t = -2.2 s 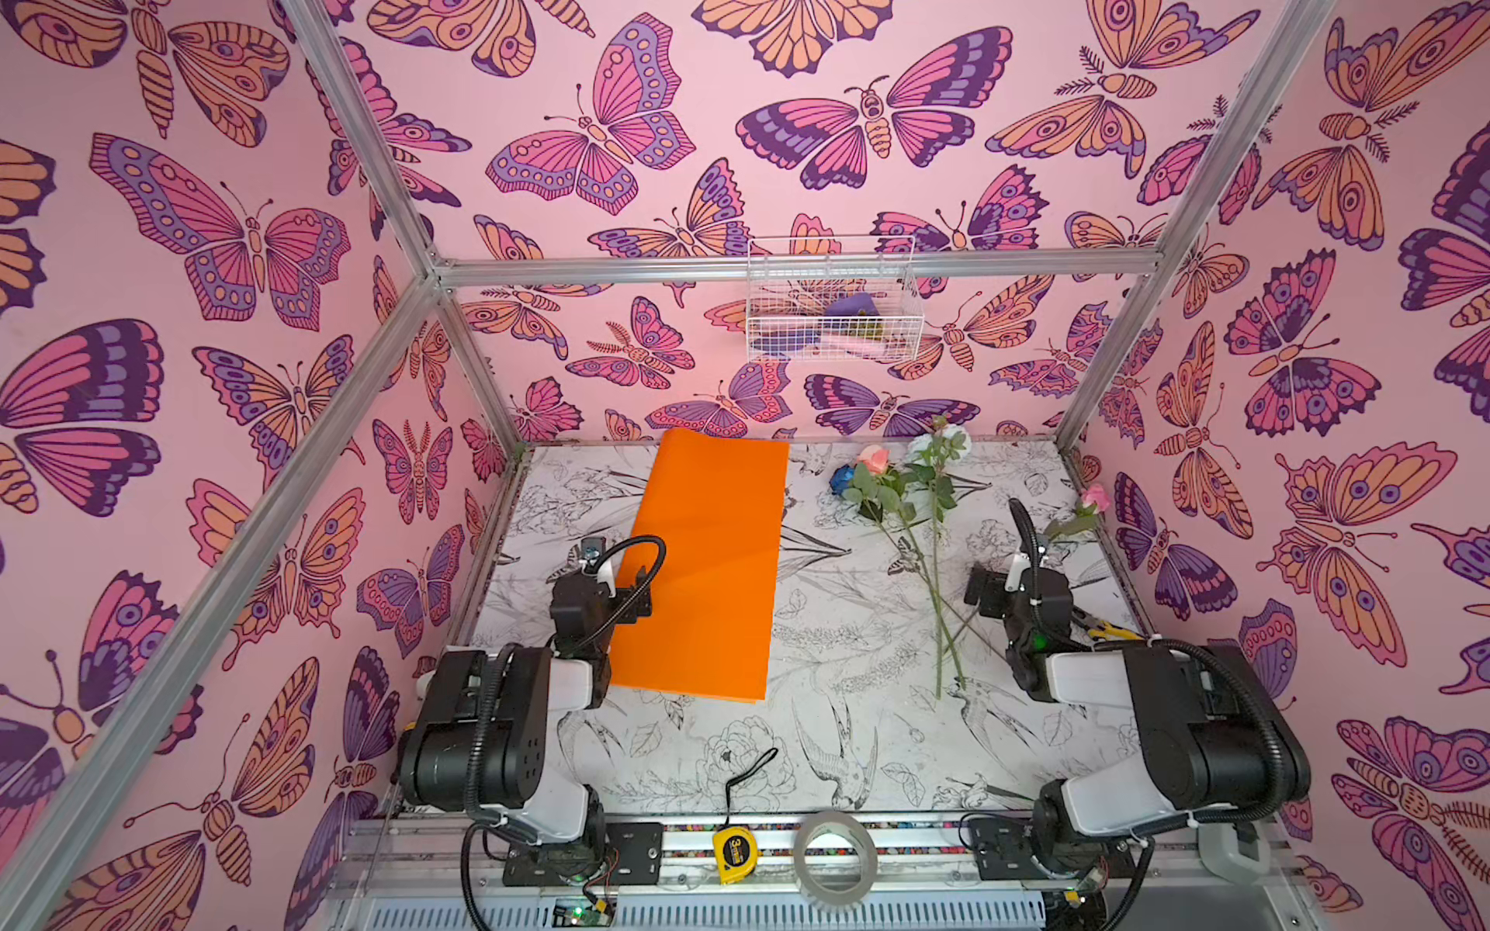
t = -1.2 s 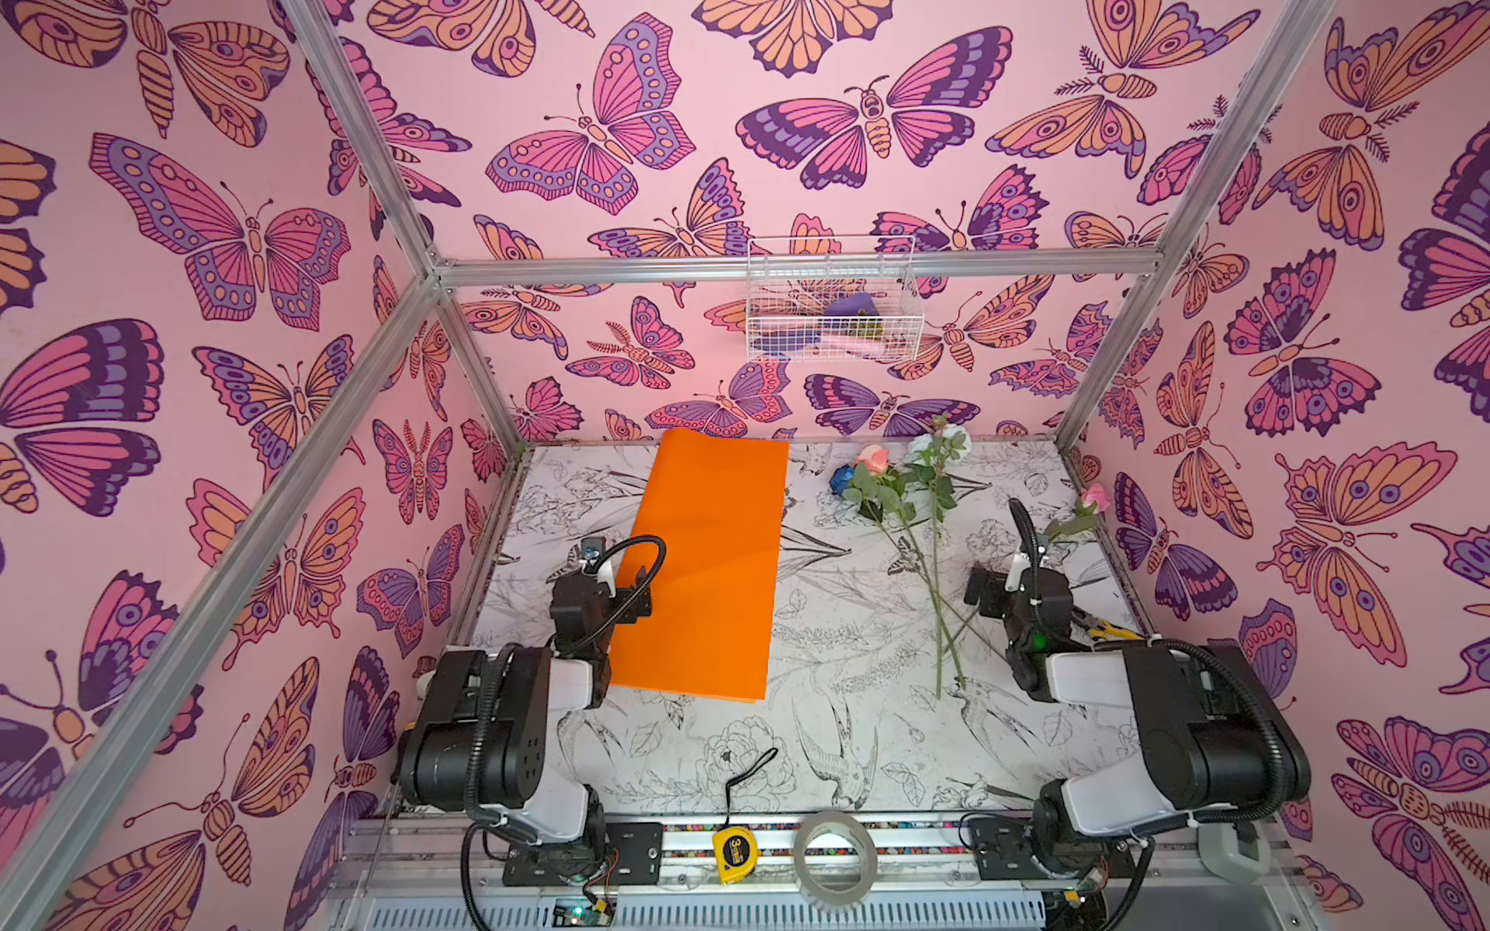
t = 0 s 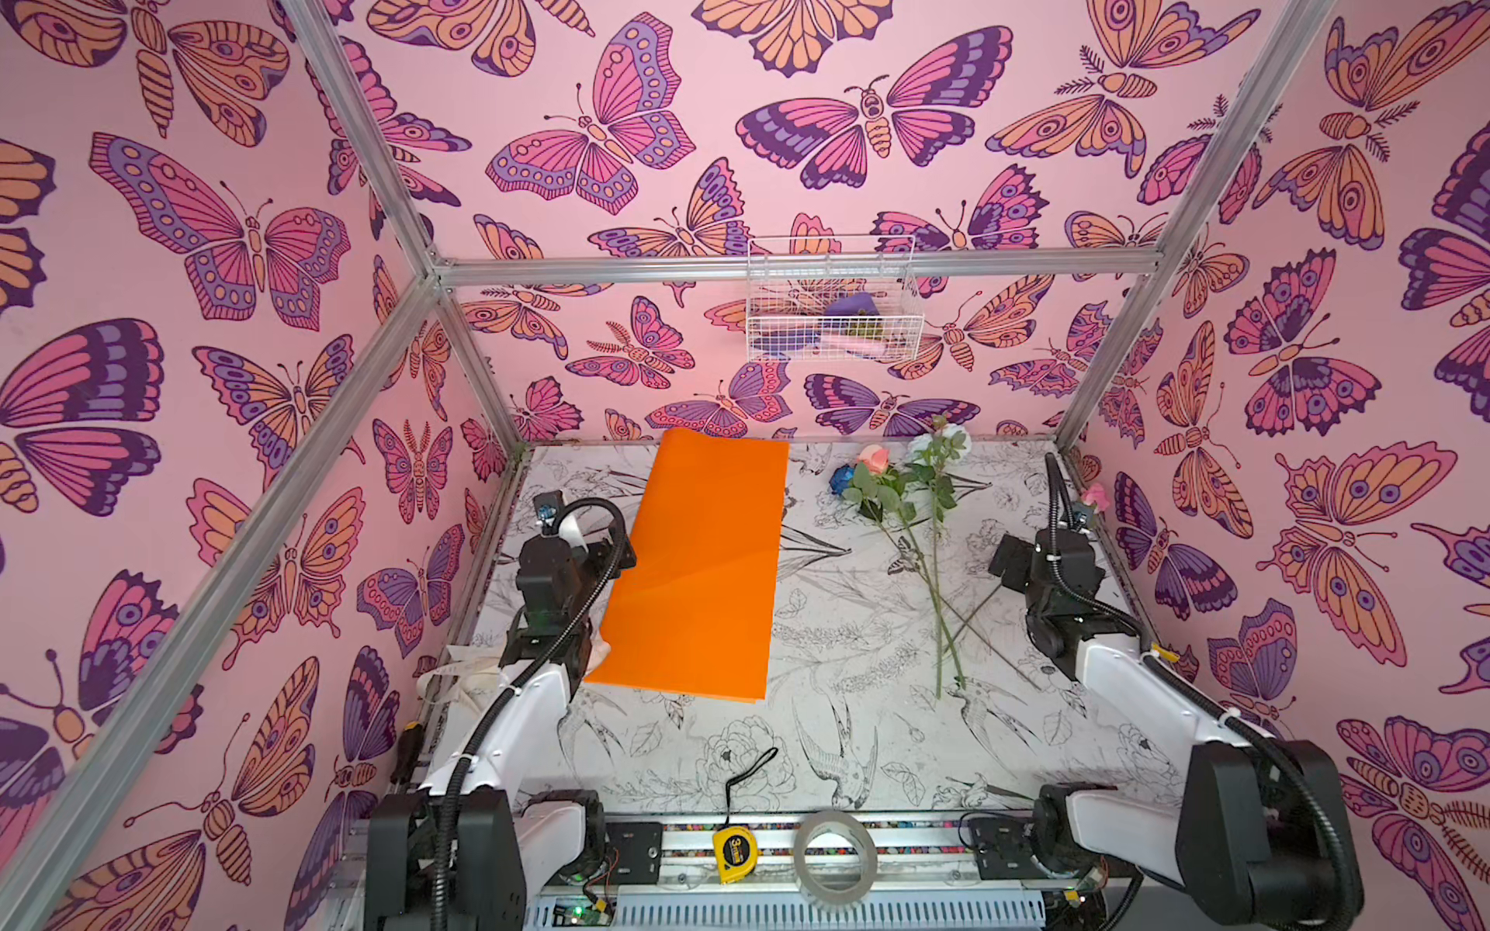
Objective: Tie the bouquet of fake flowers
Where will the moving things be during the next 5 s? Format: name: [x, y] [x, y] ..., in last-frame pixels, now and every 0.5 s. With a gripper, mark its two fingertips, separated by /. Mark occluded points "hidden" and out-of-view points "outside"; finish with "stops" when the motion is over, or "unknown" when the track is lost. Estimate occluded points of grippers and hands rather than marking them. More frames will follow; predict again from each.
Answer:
orange wrapping paper: [701, 570] [701, 570] [722, 569] [746, 571] [759, 575] stops
left gripper: [587, 552]/[626, 559] [631, 517]/[648, 546] [663, 532]/[678, 558] [687, 553]/[700, 580] [693, 592]/[704, 621] [693, 616]/[701, 645] [696, 619]/[703, 645] [708, 619]/[710, 647] [724, 619]/[719, 651] [767, 647]/[750, 686] [774, 614]/[777, 636]
right gripper: [994, 570]/[1022, 552] [920, 587]/[934, 557] [869, 593]/[880, 566] [840, 607]/[853, 581] [838, 634]/[852, 609] [830, 646]/[845, 625] [820, 645]/[831, 633] [813, 633]/[822, 625] [806, 619]/[813, 612] [783, 595]/[790, 587] [775, 588]/[782, 579]

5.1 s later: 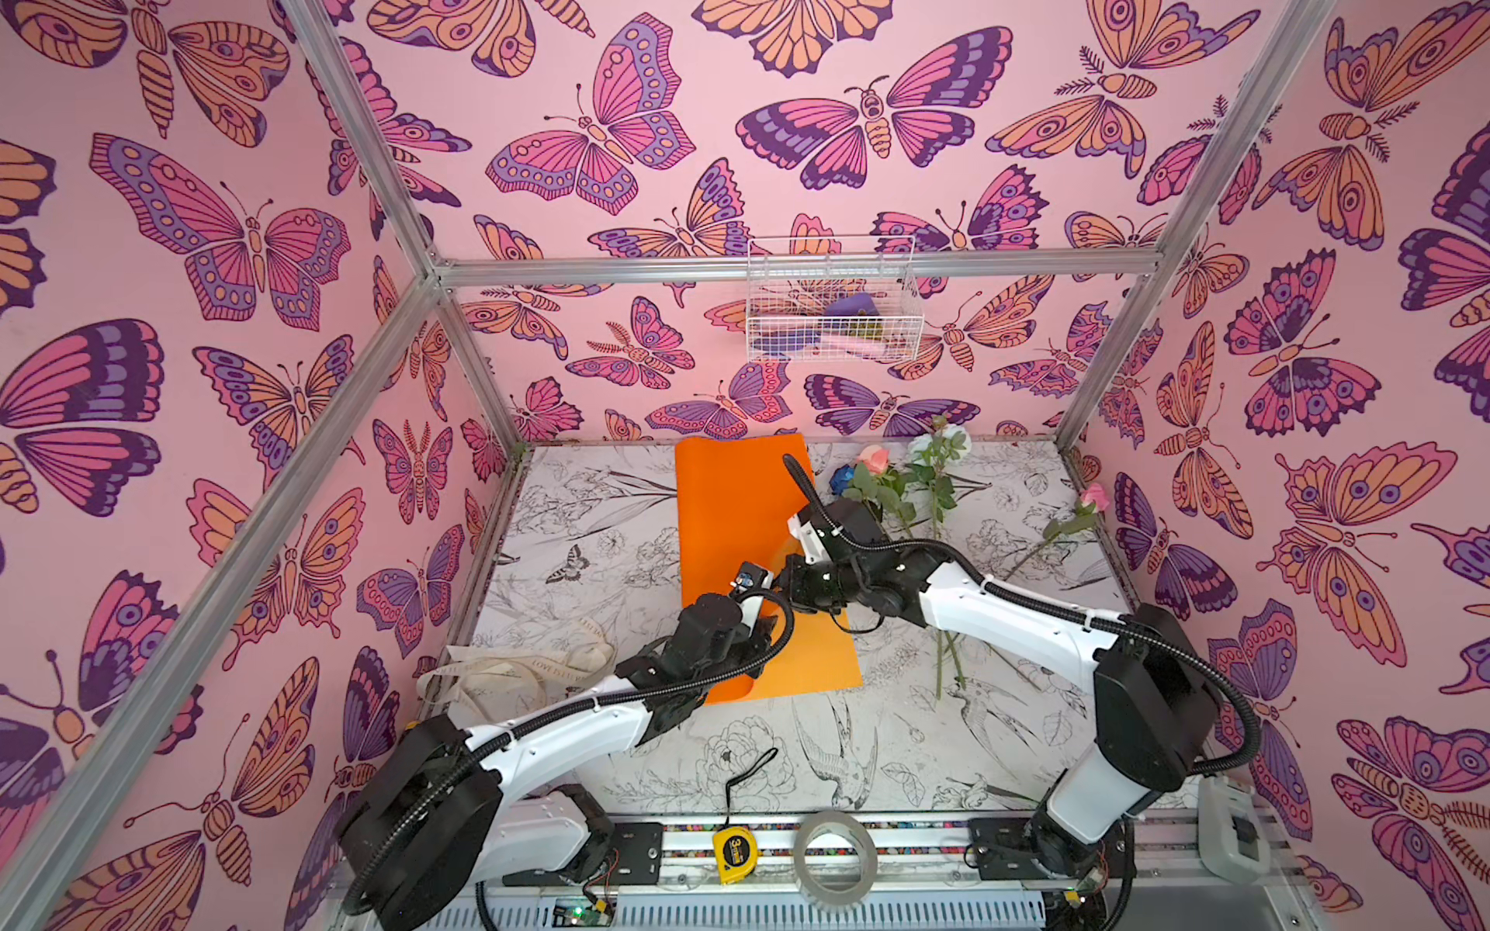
orange wrapping paper: [759, 575] [764, 573] [768, 568] [759, 568] [740, 574] [743, 582] [767, 595] [782, 596] stops
blue fake rose: [901, 545] [901, 545] [901, 545] [901, 545] [901, 545] [908, 554] [921, 579] stops
left gripper: [775, 607]/[782, 626] [738, 591]/[745, 598] [703, 591]/[710, 598] [661, 591]/[668, 596] [607, 583]/[614, 588] [594, 574]/[601, 579] [603, 567]/[610, 572] [620, 556]/[627, 563] [615, 543]/[627, 563] [597, 536]/[613, 565] [596, 522]/[616, 554]
right gripper: [773, 587]/[780, 577] [817, 563]/[812, 540] [836, 596]/[838, 570] [787, 582]/[782, 561] [804, 605]/[798, 586] [834, 641]/[831, 623] [859, 679]/[859, 661] [866, 690]/[866, 672] [859, 684]/[861, 663] [846, 656]/[846, 626] [846, 608]/[845, 580]

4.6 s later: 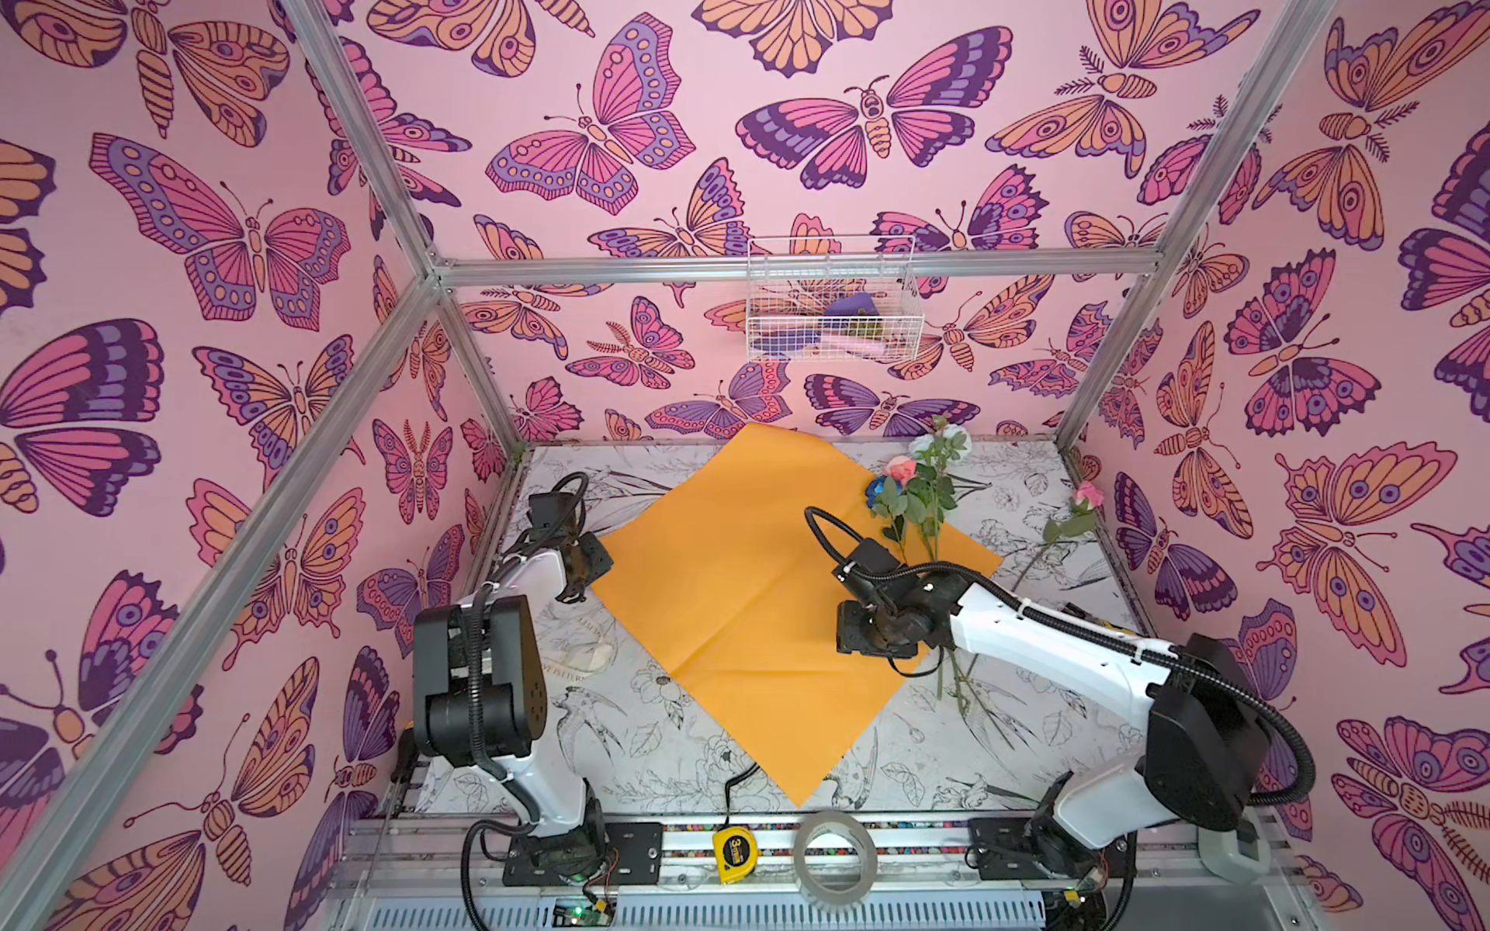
orange wrapping paper: [782, 594] [780, 596] [780, 598] [780, 628] stops
blue fake rose: [924, 589] [924, 589] [924, 589] [926, 615] [927, 626] [927, 626] [925, 624] [900, 596] [827, 539] [759, 526] [766, 540]
left gripper: [594, 535]/[610, 566] [596, 519]/[617, 552] [666, 533]/[685, 566] [696, 538]/[713, 567] [717, 529]/[733, 555] [714, 518]/[730, 547] [703, 533]/[719, 565] [681, 574]/[698, 609] [668, 594]/[687, 629] stops
right gripper: [843, 649]/[843, 617] [847, 598]/[845, 570] [852, 626]/[850, 600] [854, 656]/[851, 630] [864, 642]/[866, 617] [887, 619]/[901, 605] [900, 597]/[917, 592] [883, 562]/[893, 559] [821, 510]/[828, 504] [752, 498]/[759, 491] [759, 514]/[766, 507]

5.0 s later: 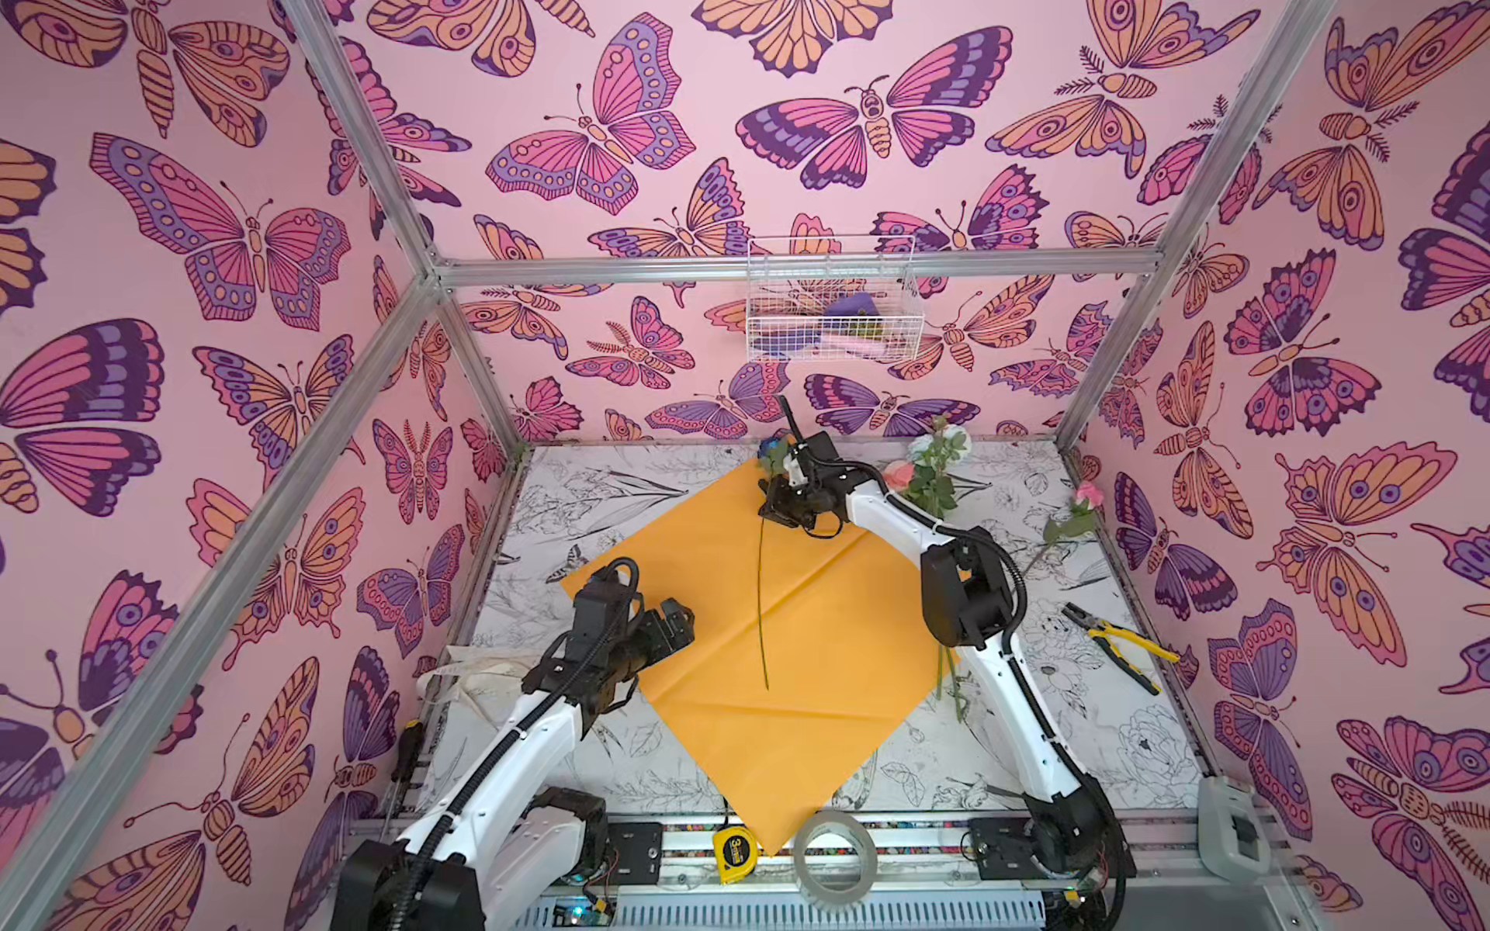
white fake flower: [938, 528] [938, 528] [938, 528] [940, 529] [946, 530] [955, 520] [897, 513] [819, 518] [799, 512] [796, 522] [794, 523]
right gripper: [759, 514]/[766, 507] [823, 529]/[834, 519] [887, 543]/[902, 531] [938, 554]/[956, 542] [938, 557]/[952, 549] [946, 549]/[956, 545] [896, 552]/[905, 547] [821, 550]/[830, 546] [794, 542]/[804, 537] [798, 553]/[808, 544] [856, 550]/[867, 531]

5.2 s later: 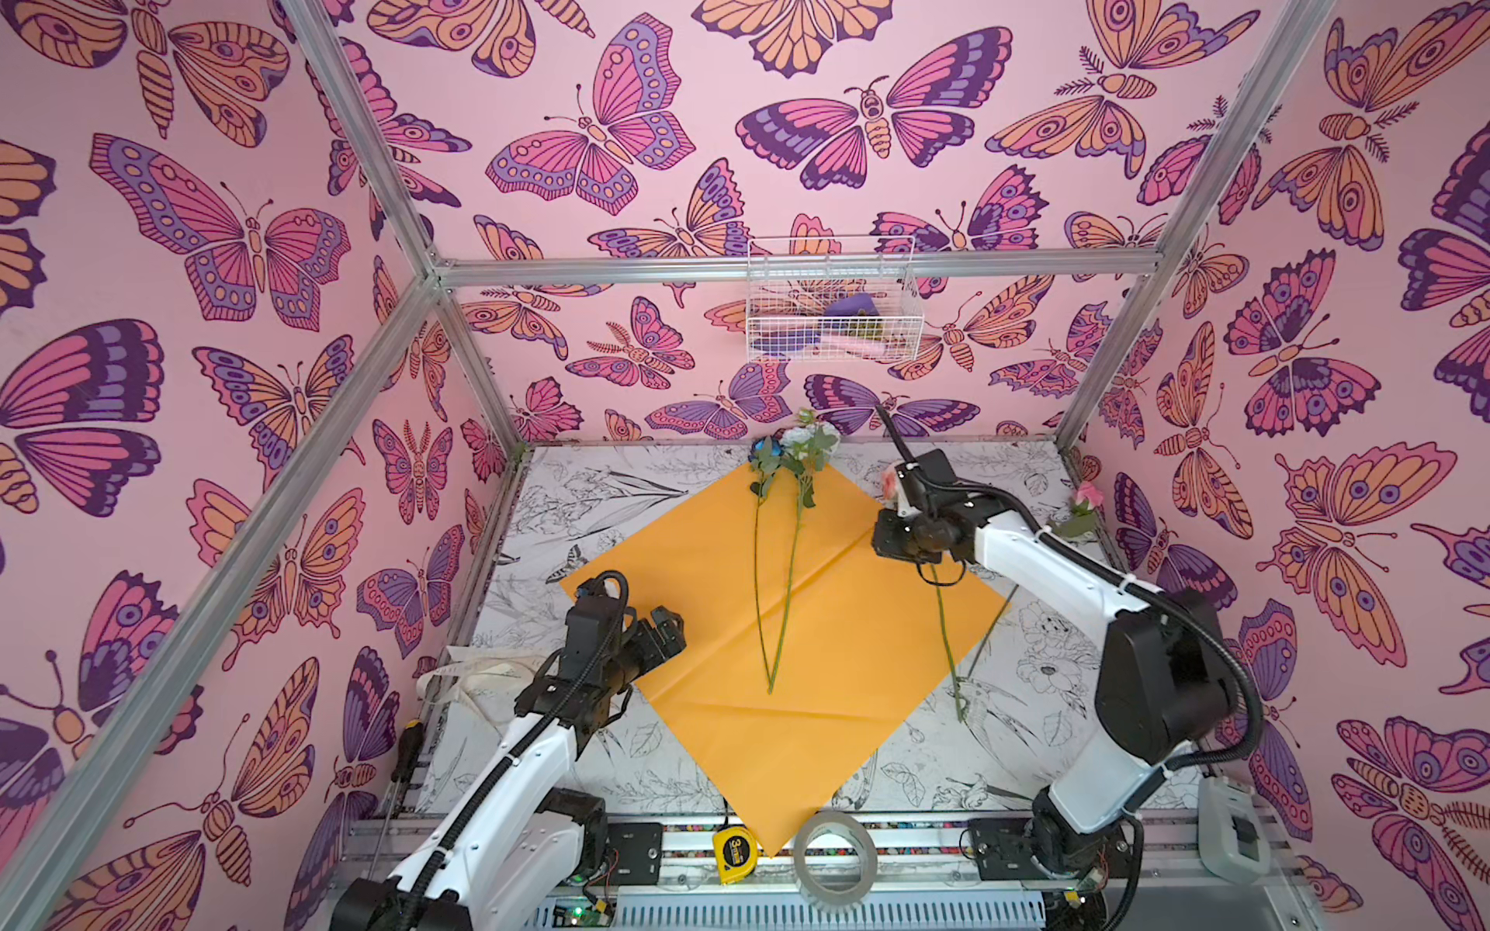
peach fake rose: [931, 568] [931, 568] [931, 568] [931, 568] [945, 562] [886, 515] [848, 520] [826, 528] stops
right gripper: [875, 549]/[887, 526] [930, 604]/[948, 589] [940, 649]/[959, 639] [945, 667]/[959, 662] [935, 666]/[944, 662] [892, 635]/[902, 631] [847, 634]/[857, 630] [809, 636]/[821, 630] [855, 622]/[871, 608] [961, 593]/[980, 571] [999, 580]/[1023, 573]

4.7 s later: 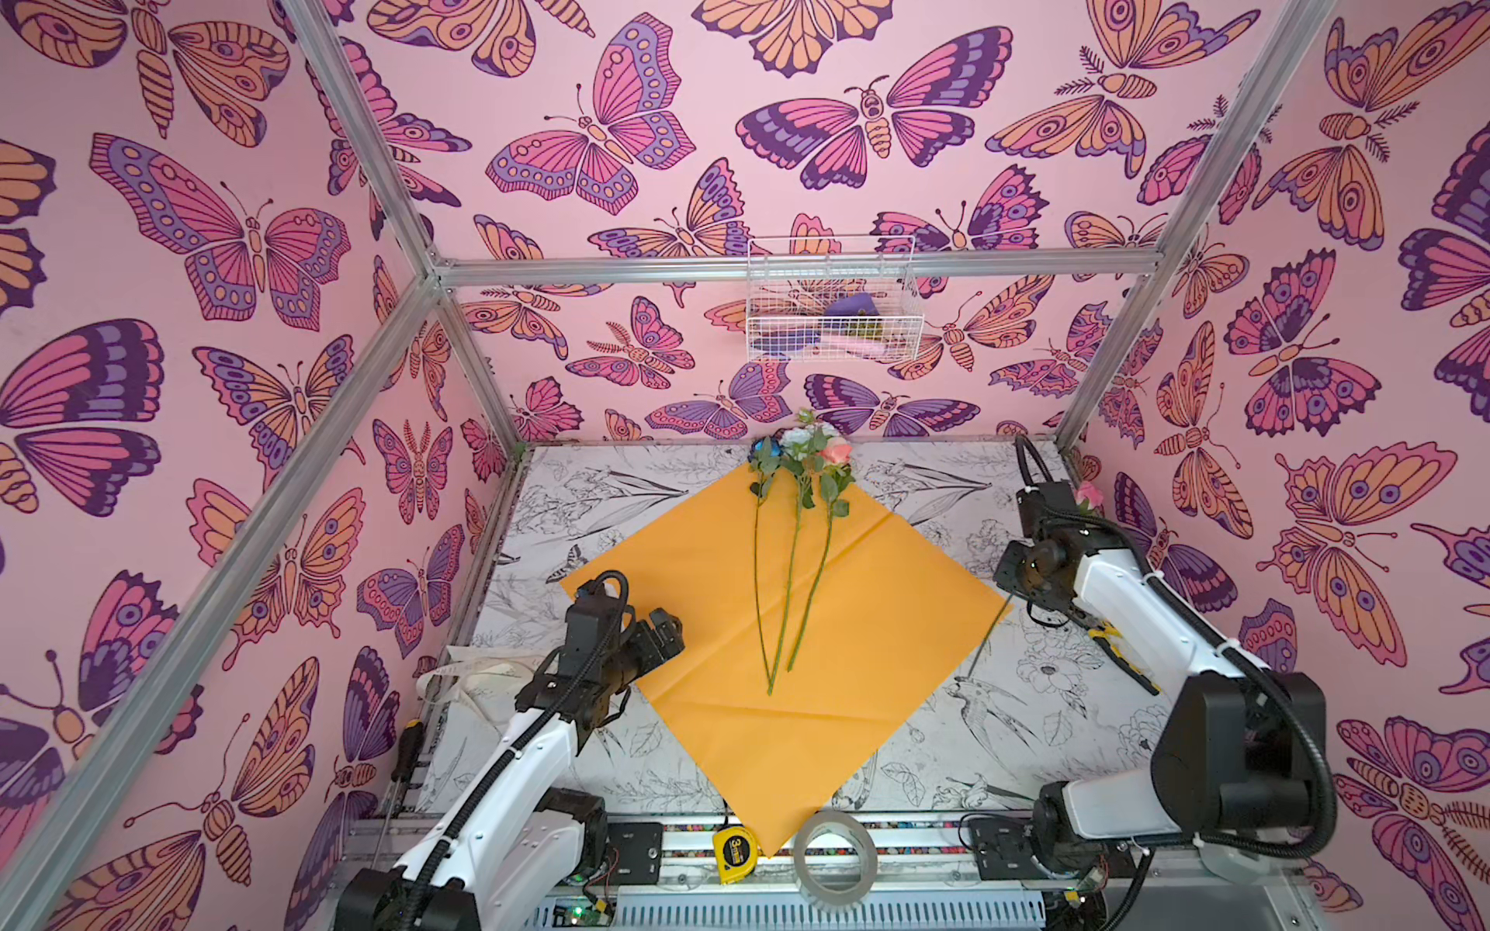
small pink fake rose: [1038, 556] [1038, 556] [1036, 562] [1029, 560] [975, 548] [859, 539] [786, 534] [777, 536] stops
left gripper: [666, 612]/[685, 647] [666, 612]/[685, 647] [666, 612]/[685, 647] [666, 612]/[685, 647] [666, 612]/[685, 647] [666, 612]/[685, 647] [666, 618]/[685, 653] [666, 633]/[687, 667] [666, 649]/[689, 681] [696, 696]/[687, 734] [730, 738]/[690, 782]
right gripper: [996, 584]/[1017, 566] [1002, 576]/[1027, 579] [1009, 575]/[1026, 581] [1009, 570]/[1020, 574] [960, 566]/[968, 567] [850, 571]/[858, 569] [782, 574]/[790, 568] [777, 571]/[788, 561] [772, 568]/[785, 555] [795, 575]/[801, 554] [823, 582]/[820, 553]

